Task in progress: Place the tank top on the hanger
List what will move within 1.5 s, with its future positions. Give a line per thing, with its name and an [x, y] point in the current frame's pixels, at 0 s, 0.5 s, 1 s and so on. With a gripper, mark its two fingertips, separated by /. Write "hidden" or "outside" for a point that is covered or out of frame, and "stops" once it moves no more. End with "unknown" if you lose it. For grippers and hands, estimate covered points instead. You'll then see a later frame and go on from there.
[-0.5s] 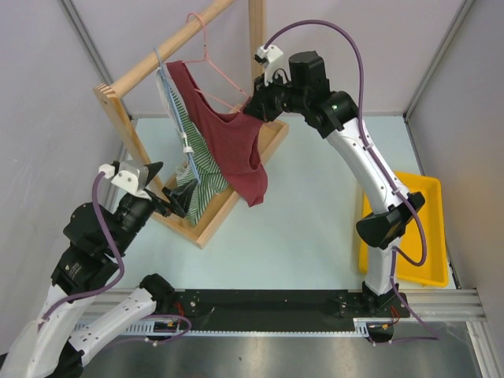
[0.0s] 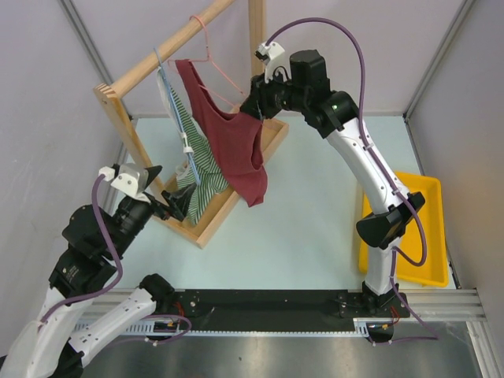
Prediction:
robot's left gripper: [164, 166]/[196, 182] [162, 167]/[195, 183] [147, 177]/[181, 191] [132, 197]/[165, 206]
robot's right gripper: [240, 109]/[247, 104] [233, 112]/[253, 96] [264, 124]/[289, 107] [335, 176]/[363, 174]

